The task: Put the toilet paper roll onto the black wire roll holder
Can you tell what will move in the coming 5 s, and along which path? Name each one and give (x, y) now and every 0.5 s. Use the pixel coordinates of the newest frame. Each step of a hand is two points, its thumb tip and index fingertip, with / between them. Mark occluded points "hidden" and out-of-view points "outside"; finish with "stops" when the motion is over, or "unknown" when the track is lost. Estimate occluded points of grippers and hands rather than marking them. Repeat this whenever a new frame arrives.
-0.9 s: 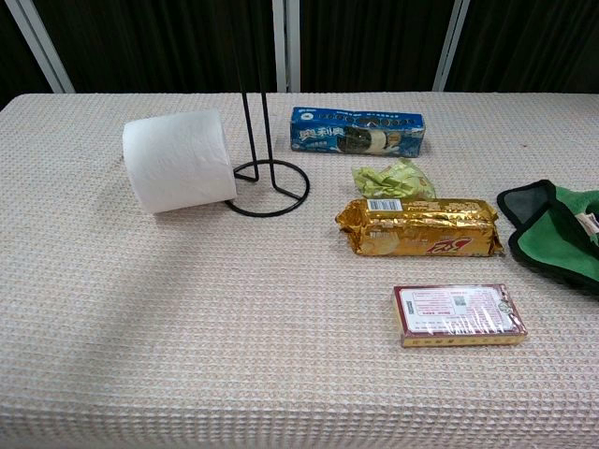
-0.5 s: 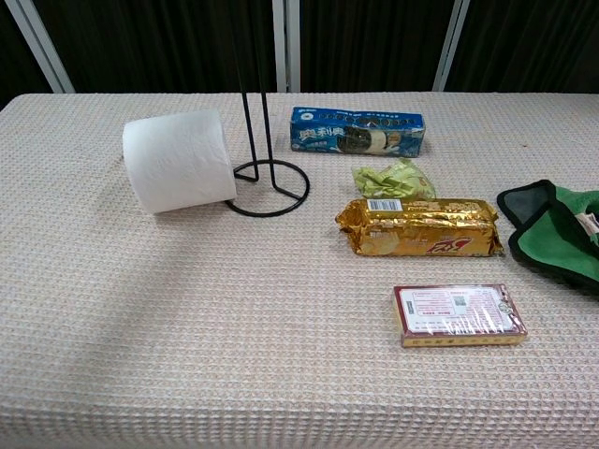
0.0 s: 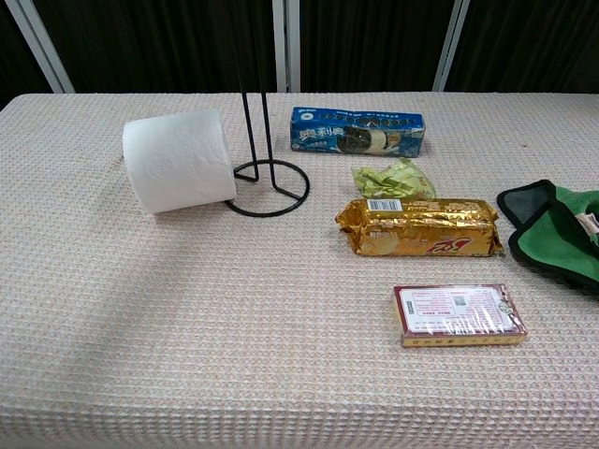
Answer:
white toilet paper roll: (179, 160) (179, 160) (179, 160) (179, 160) (179, 160) (177, 145) (170, 90) hidden hidden hidden hidden
five-fingered robot hand: outside (123, 73)/(111, 23) (189, 142)/(185, 93) (205, 161)/(196, 109) (203, 172)/(201, 113) (170, 181)/(192, 99) (169, 124)/(161, 40) outside outside outside outside

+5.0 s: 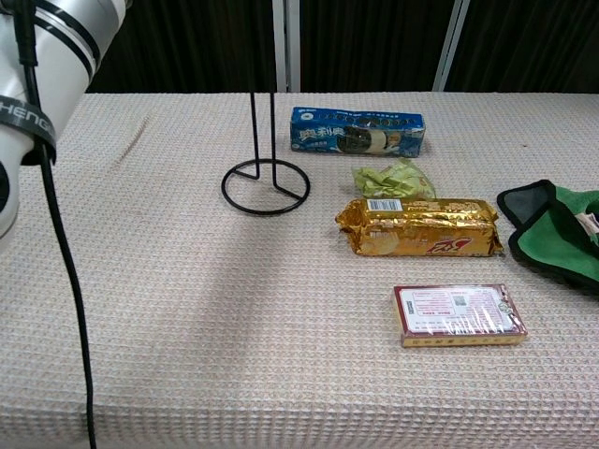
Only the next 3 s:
white toilet paper roll: hidden hidden (233, 2) (232, 6) (255, 103) (259, 150) (260, 150)

